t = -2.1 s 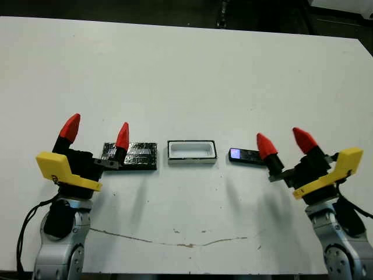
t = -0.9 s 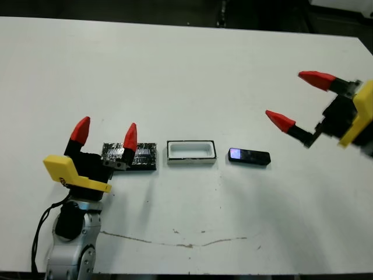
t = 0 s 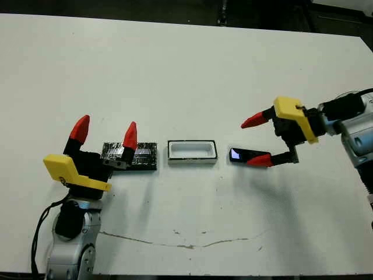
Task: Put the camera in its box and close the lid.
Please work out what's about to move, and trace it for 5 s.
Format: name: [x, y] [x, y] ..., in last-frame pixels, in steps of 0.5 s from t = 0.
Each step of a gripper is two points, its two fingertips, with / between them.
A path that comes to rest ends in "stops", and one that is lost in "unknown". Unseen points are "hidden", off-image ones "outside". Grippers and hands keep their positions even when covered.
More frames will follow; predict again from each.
small black camera: [249, 156] [249, 156] [249, 156] [249, 156] [249, 156] [246, 145] [231, 125] [195, 136] [190, 143] stops
right gripper: [247, 163]/[241, 127] [244, 167]/[240, 133] [242, 171]/[239, 140] [240, 171]/[239, 145] [239, 166]/[239, 147] [234, 151]/[235, 137] [217, 132]/[221, 117] [183, 143]/[185, 128] [178, 151]/[179, 136] stops

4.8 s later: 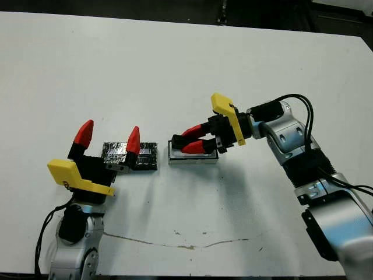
left gripper: [92, 120]/[137, 126] [92, 120]/[137, 127] [92, 120]/[137, 127] [91, 120]/[137, 127] [92, 121]/[137, 127] [92, 121]/[137, 127] [92, 121]/[137, 128] [94, 114]/[136, 129] [99, 102]/[136, 131] [114, 106]/[132, 142] [129, 116]/[137, 154]
right gripper: [181, 150]/[181, 136] [181, 154]/[181, 139] [183, 154]/[183, 140] [185, 155]/[186, 140] [191, 158]/[190, 140] [197, 163]/[195, 136] [211, 147]/[216, 112] [237, 140]/[245, 115] [266, 149]/[272, 143] [273, 150]/[276, 148] [273, 149]/[277, 147]

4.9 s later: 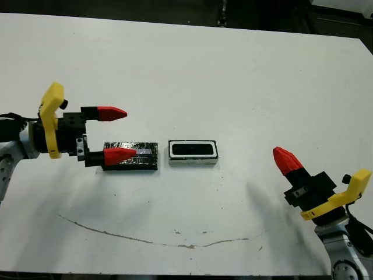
glossy black box lid: [129, 156] [129, 156] [129, 156] [129, 156] [129, 156] [129, 156] [130, 152] [132, 145] [139, 142] [159, 145] [169, 147]
left gripper: [127, 114]/[136, 152] [135, 124]/[141, 163] [138, 128]/[140, 167] [132, 128]/[132, 166] [129, 136]/[126, 173] [129, 139]/[130, 171] [129, 138]/[133, 165] [129, 134]/[134, 158] [134, 131]/[141, 153] [154, 134]/[160, 157] [164, 136]/[170, 159]

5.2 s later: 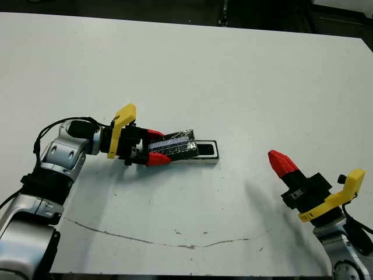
glossy black box lid: [170, 147] [174, 148] [191, 149] [196, 150] [200, 150] [200, 152] [197, 152] [192, 151] stops
left gripper: [166, 136]/[171, 160] [169, 137]/[175, 161] [187, 137]/[192, 162] [193, 138]/[198, 164] [200, 139]/[205, 166] [205, 138]/[207, 169] [202, 136]/[204, 170] [184, 138]/[187, 173] [166, 135]/[172, 167] [136, 135]/[145, 166] [134, 110]/[153, 133]

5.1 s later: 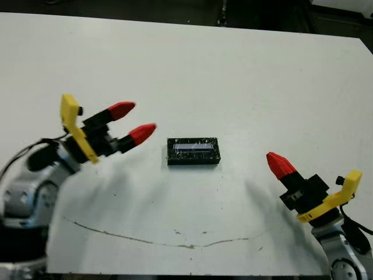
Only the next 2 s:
left gripper: [135, 104]/[156, 125] [179, 111]/[194, 121] [188, 126]/[198, 133] [196, 140]/[203, 144] [203, 151]/[206, 153]

